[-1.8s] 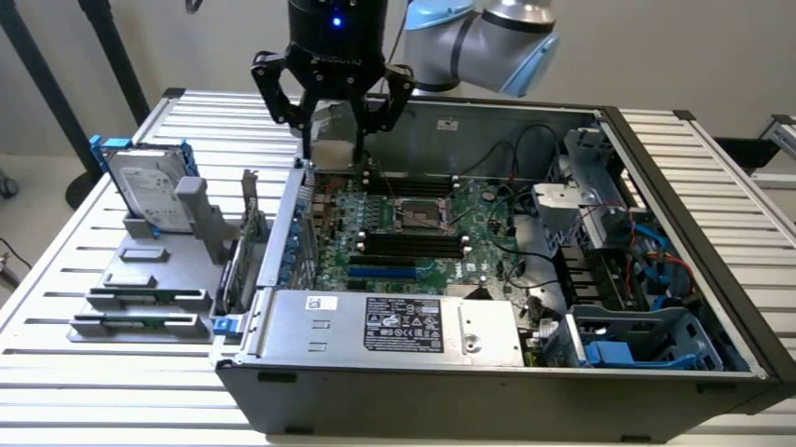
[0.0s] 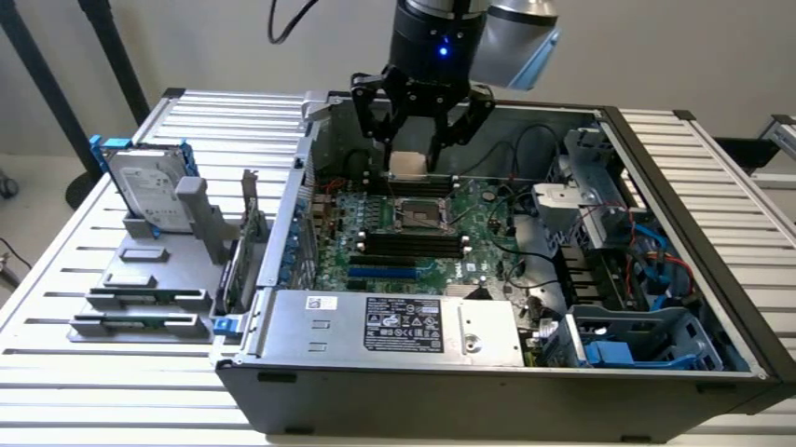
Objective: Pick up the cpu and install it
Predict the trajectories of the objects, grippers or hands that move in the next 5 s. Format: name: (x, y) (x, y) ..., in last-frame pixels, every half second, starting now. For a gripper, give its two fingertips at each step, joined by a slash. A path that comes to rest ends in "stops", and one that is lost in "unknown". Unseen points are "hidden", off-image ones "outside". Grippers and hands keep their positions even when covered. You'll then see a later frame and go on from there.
silver square CPU: (408, 165) (415, 160) (421, 156) (423, 154) (422, 154) (421, 154) (421, 156) (420, 159) (421, 161) stops
gripper: (427, 169)/(388, 167) (437, 167)/(399, 165) (441, 160)/(405, 158) (440, 156)/(406, 154) (439, 156)/(405, 154) (438, 158)/(405, 156) (437, 159)/(404, 157) (436, 162)/(404, 159) (436, 165)/(404, 163) (438, 167)/(406, 165) (439, 170)/(408, 169)

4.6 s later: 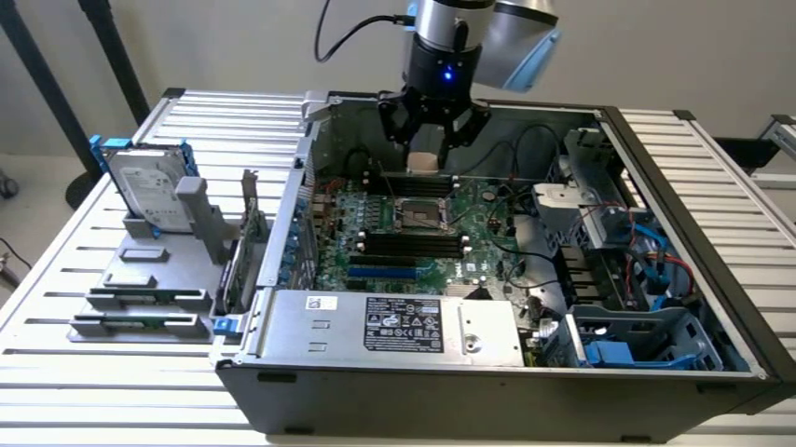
silver square CPU: (423, 164) (423, 168) (424, 171) (424, 173) (424, 174) stops
gripper: (438, 168)/(407, 166) (439, 171)/(408, 170) (440, 176)/(409, 174) (439, 181)/(409, 179) stops

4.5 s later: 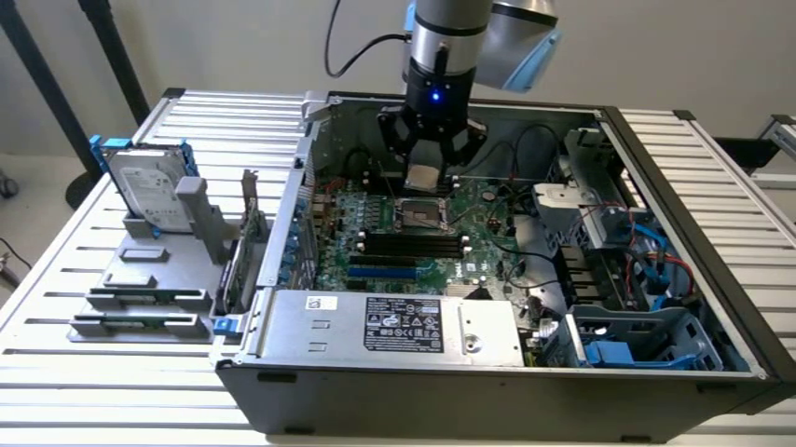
gripper: (439, 183)/(408, 177) (439, 185)/(409, 178) (439, 187)/(410, 178) (439, 190)/(411, 179) (439, 192)/(412, 180) (439, 195)/(414, 181) (438, 197)/(415, 182) (438, 199)/(416, 183) (437, 201)/(418, 184) stops

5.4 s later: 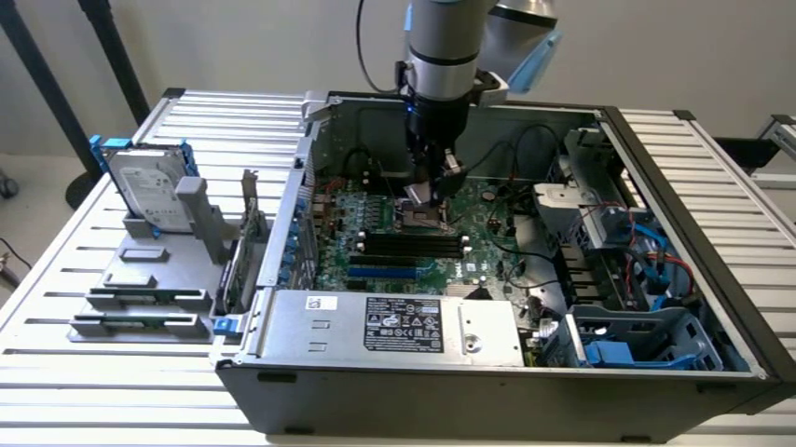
gripper: (435, 207)/(422, 187) (434, 209)/(424, 189) (433, 210)/(425, 190) (432, 211)/(427, 190) (431, 211)/(427, 190) (429, 210)/(426, 189) (429, 213)/(426, 191) (429, 217)/(426, 195) stops

